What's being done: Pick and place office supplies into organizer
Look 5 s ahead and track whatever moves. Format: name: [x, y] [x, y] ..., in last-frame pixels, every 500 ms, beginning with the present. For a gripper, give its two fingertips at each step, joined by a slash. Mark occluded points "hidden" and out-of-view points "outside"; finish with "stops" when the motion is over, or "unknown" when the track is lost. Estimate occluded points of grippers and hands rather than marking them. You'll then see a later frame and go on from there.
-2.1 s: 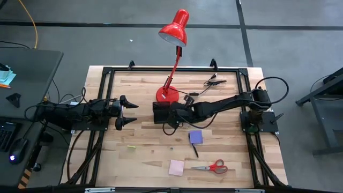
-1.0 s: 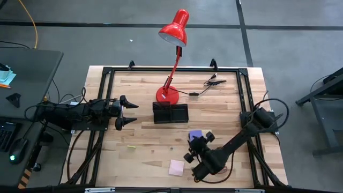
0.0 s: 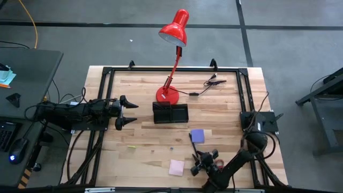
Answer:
black pen: [193, 145] [192, 144] [190, 145] [185, 144] [178, 142] [175, 131] hidden hidden hidden hidden hidden
robot's right gripper: [192, 154]/[196, 151] [190, 151]/[194, 148] [192, 150]/[193, 150] [192, 150]/[193, 149] [184, 148]/[184, 148] [176, 131]/[177, 130] [173, 119]/[173, 118] [171, 119]/[172, 118] [170, 112]/[171, 111] [170, 106]/[171, 105] [170, 107]/[170, 107]

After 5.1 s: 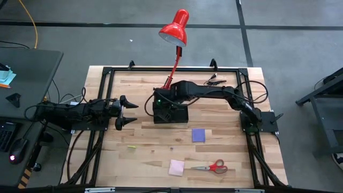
robot's right gripper: [169, 108]/[169, 107] [165, 109]/[168, 105] [163, 120]/[165, 113] [171, 139]/[176, 135] [186, 134]/[191, 132] [185, 134]/[189, 132] [185, 128]/[189, 127] [186, 128]/[196, 127] [190, 130]/[203, 130] [193, 132]/[206, 132] [192, 133]/[205, 132]

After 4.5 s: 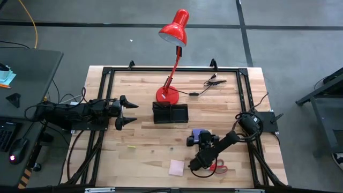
purple sticky note pad: [198, 135] [198, 135] [198, 135] [198, 135] [198, 135] [197, 135] [195, 133] [191, 129] hidden hidden hidden
robot's right gripper: [193, 132]/[206, 132] [192, 133]/[205, 132] [191, 134]/[204, 133] [191, 133]/[204, 133] [192, 134]/[204, 133] [191, 133]/[201, 133] [189, 131]/[199, 131] [186, 127]/[194, 126] [180, 115]/[187, 115] [176, 109]/[183, 109] [175, 108]/[183, 108]

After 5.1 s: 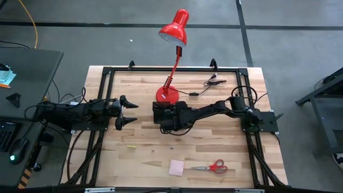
robot's right gripper: [175, 108]/[184, 108] [174, 107]/[186, 107] [172, 109]/[185, 108] [172, 119]/[185, 119] [171, 133]/[184, 130] [172, 145]/[184, 137] [167, 149]/[178, 140] [161, 169]/[168, 155] outside/[150, 176] [172, 163]/[174, 149] [171, 159]/[173, 144]

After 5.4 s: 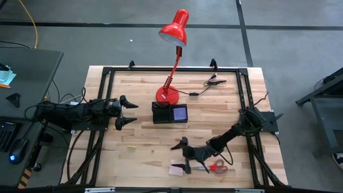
robot's right gripper: [171, 165]/[170, 150] [170, 160]/[171, 146] [168, 151]/[172, 138] [171, 150]/[175, 138] [171, 149]/[174, 140] [170, 151]/[173, 140] [171, 151]/[173, 141] [171, 149]/[173, 144] [171, 147]/[171, 146] stops

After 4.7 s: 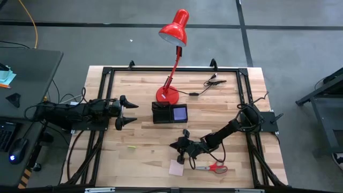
robot's right gripper: [170, 146]/[170, 146] [169, 144]/[169, 144] [168, 140]/[168, 140] [167, 137]/[167, 137] [168, 131]/[168, 131] [160, 126]/[160, 126] [160, 120]/[160, 120] [160, 118]/[160, 118] [160, 119]/[161, 117] [156, 127]/[157, 125] [157, 145]/[157, 143]

